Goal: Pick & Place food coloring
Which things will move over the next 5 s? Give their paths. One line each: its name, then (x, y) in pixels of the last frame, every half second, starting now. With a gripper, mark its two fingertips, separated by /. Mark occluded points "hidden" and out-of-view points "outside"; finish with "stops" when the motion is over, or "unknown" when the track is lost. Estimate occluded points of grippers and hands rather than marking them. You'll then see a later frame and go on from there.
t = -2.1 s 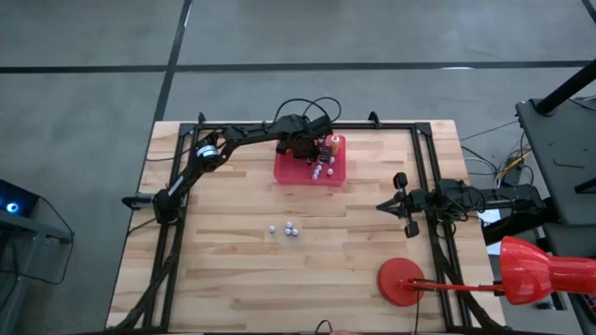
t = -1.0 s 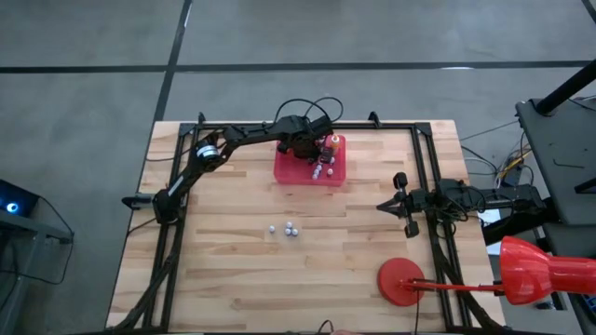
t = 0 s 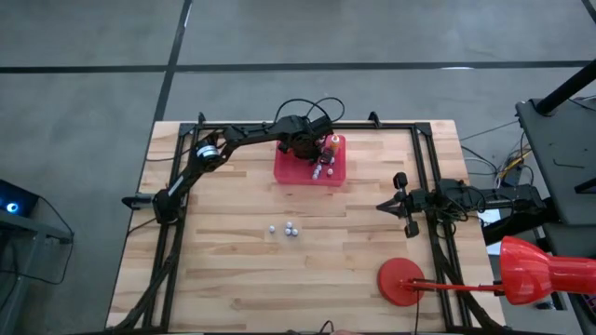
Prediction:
robot's left gripper: (313, 158)/(315, 158) (312, 158)/(316, 159) (312, 157)/(316, 159) (312, 157)/(316, 159) (312, 158)/(316, 159) (311, 157)/(316, 159) (310, 155)/(314, 157) (311, 153)/(315, 155) (304, 160)/(306, 165) (290, 170)/(292, 175) (282, 174)/(287, 182)

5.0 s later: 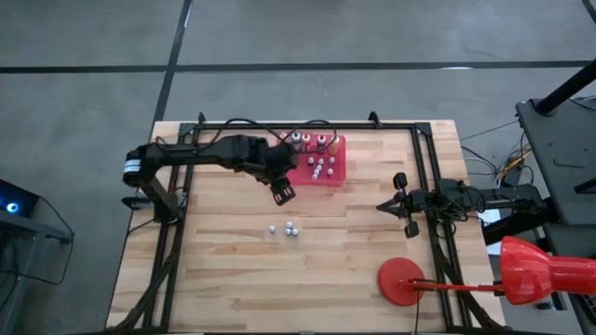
robot's left gripper: (282, 174)/(287, 182) (279, 176)/(285, 188) (285, 182)/(285, 184) (281, 171)/(288, 183) (280, 169)/(289, 184) (282, 173)/(288, 184) (285, 179)/(285, 179) (286, 178)/(287, 179) (281, 171)/(291, 183) (279, 178)/(288, 195) (272, 200)/(271, 220)

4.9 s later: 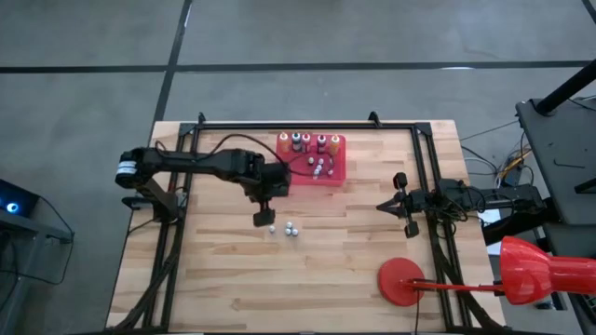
robot's left gripper: (273, 196)/(274, 216) (271, 208)/(269, 229) (275, 215)/(274, 235) (277, 218)/(276, 238) (276, 221)/(275, 241) (276, 223)/(275, 241) (276, 226)/(275, 238) (277, 224)/(277, 235) (277, 226)/(276, 234) (277, 228)/(277, 231) (281, 214)/(281, 217)

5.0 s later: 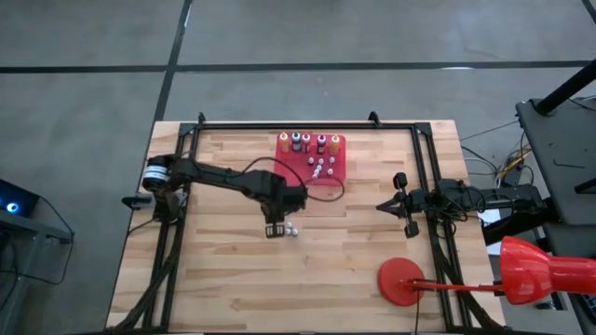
robot's left gripper: (281, 214)/(281, 217) (284, 183)/(285, 186) (288, 163)/(289, 166) (294, 160)/(295, 163) (304, 160)/(305, 162) (305, 162)/(307, 165) (309, 163)/(312, 164) (310, 167)/(313, 168) (309, 169)/(311, 170) stops

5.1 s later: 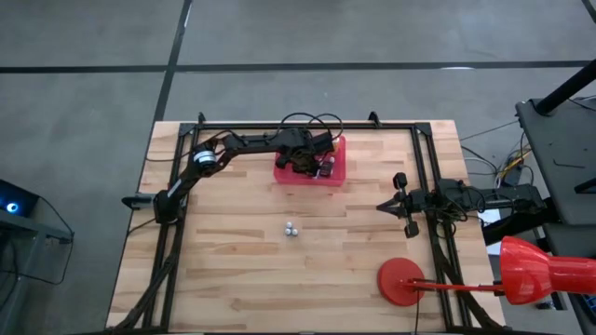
robot's left gripper: (311, 172)/(313, 173) (310, 172)/(313, 173) (310, 172)/(314, 173) (309, 172)/(314, 173) (309, 170)/(314, 172) (306, 169)/(311, 171) (296, 175)/(301, 179) (291, 186)/(295, 191) (283, 192)/(287, 198) (267, 197)/(270, 203) (268, 200)/(269, 207)

